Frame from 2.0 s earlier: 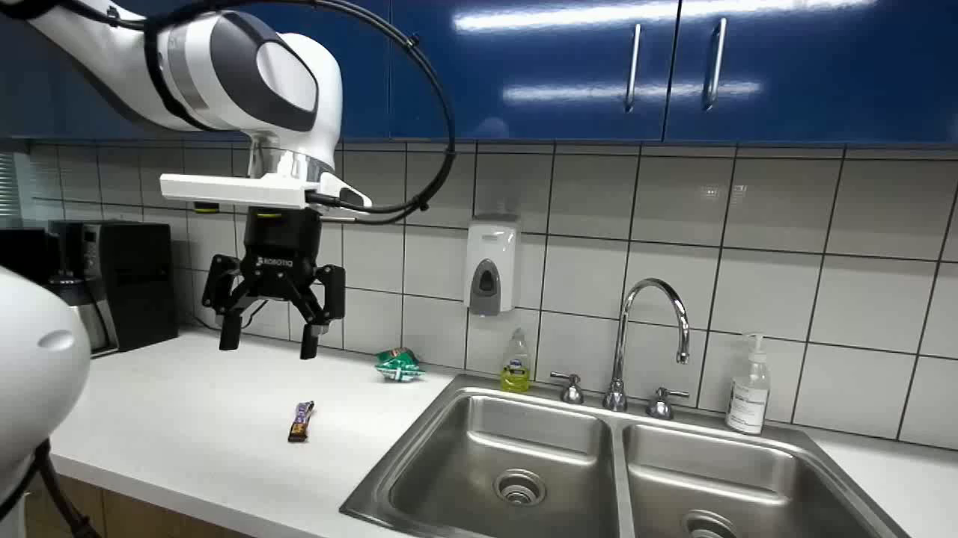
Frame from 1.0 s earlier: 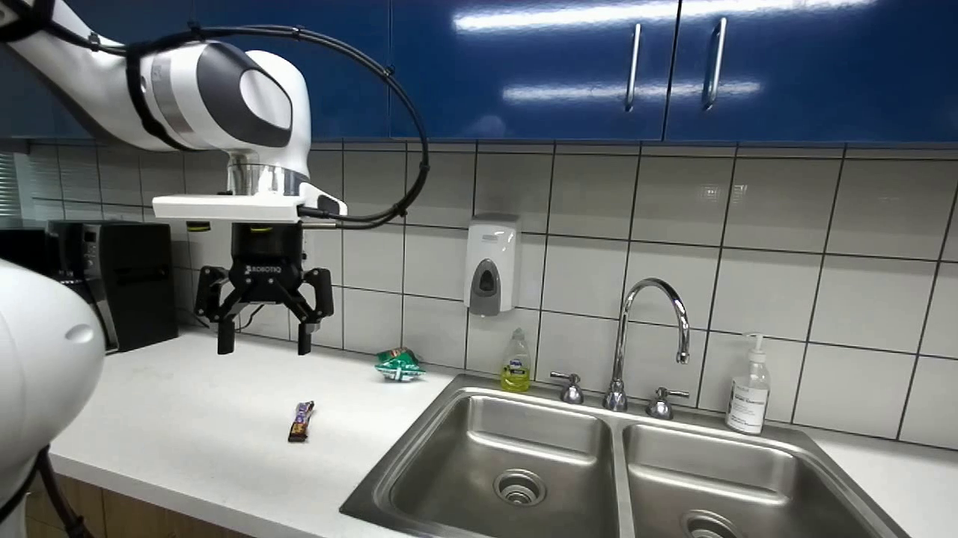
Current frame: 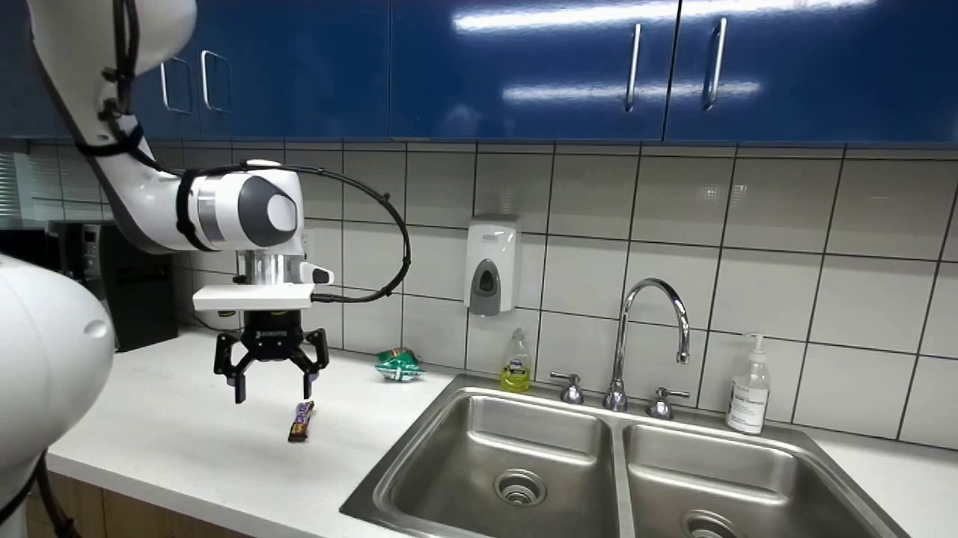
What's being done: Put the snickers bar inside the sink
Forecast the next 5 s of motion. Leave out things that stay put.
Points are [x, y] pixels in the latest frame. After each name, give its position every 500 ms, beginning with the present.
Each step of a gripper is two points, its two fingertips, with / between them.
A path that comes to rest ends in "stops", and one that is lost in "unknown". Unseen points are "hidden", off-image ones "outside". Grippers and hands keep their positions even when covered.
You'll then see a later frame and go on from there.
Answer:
gripper: [306, 396]/[244, 401] [305, 408]/[248, 411] [315, 409]/[264, 412] [321, 412]/[272, 414] [324, 412]/[277, 414] [322, 415]/[276, 417] [323, 415]/[278, 417] [324, 415]/[279, 417] [326, 415]/[281, 417] [320, 422]/[290, 423] [313, 424]/[305, 424]

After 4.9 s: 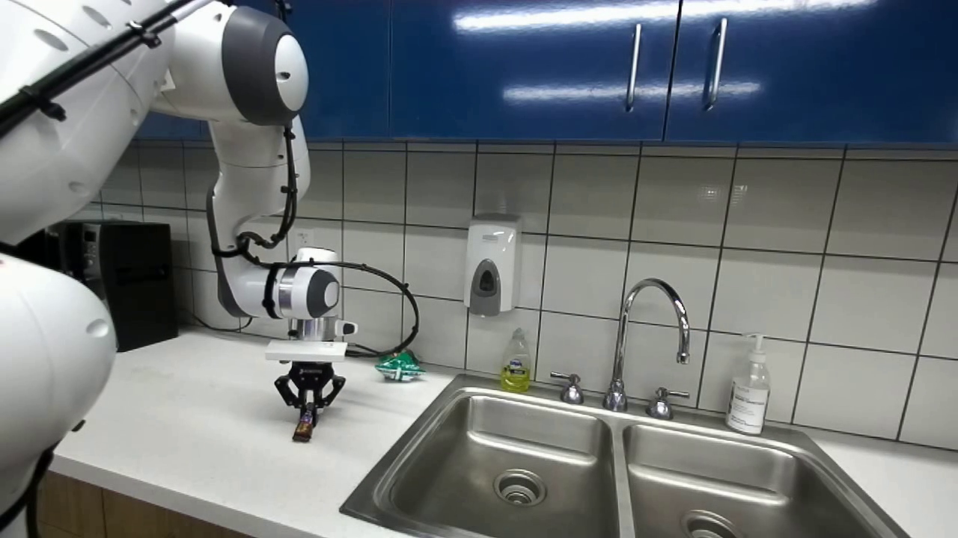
snickers bar: [305, 421] [310, 420] [315, 402] [329, 390] [367, 392] [412, 403] [448, 420] [468, 442] [482, 466] [483, 488] [483, 508]
gripper: [314, 424]/[304, 424] [315, 423]/[308, 423] [321, 404]/[314, 404] [329, 391]/[321, 391] [373, 393]/[366, 393] [422, 404]/[415, 403] [458, 423]/[450, 422] [477, 445]/[470, 444] [492, 468]/[484, 467] [493, 495]/[486, 493] [493, 512]/[485, 511]

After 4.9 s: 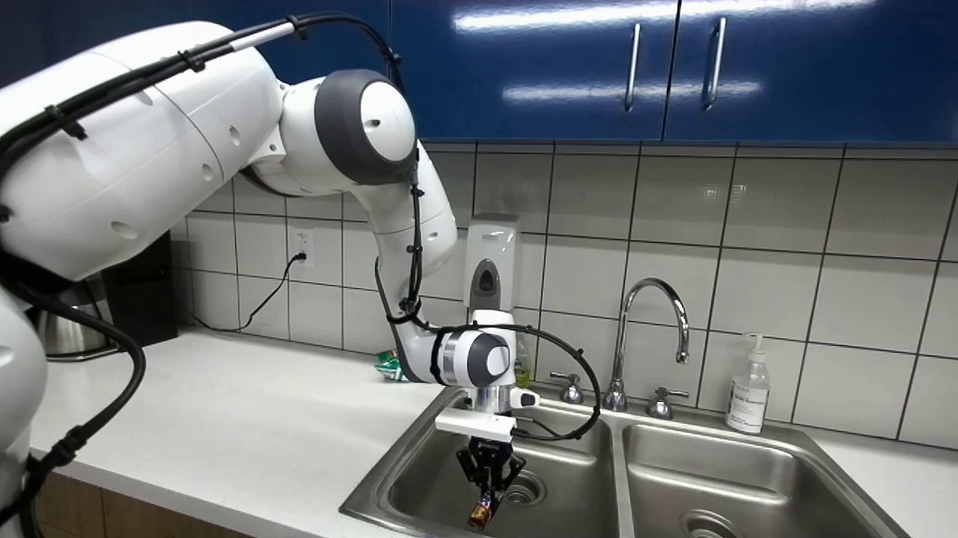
gripper: [493, 510]/[486, 509] [490, 520]/[483, 518] [489, 523]/[482, 522] [489, 526]/[482, 525] [497, 527]/[475, 522] [511, 517]/[468, 507] [515, 503]/[472, 494] [517, 476]/[476, 469] [516, 456]/[475, 449] [508, 441]/[466, 435] [476, 435]/[431, 428]

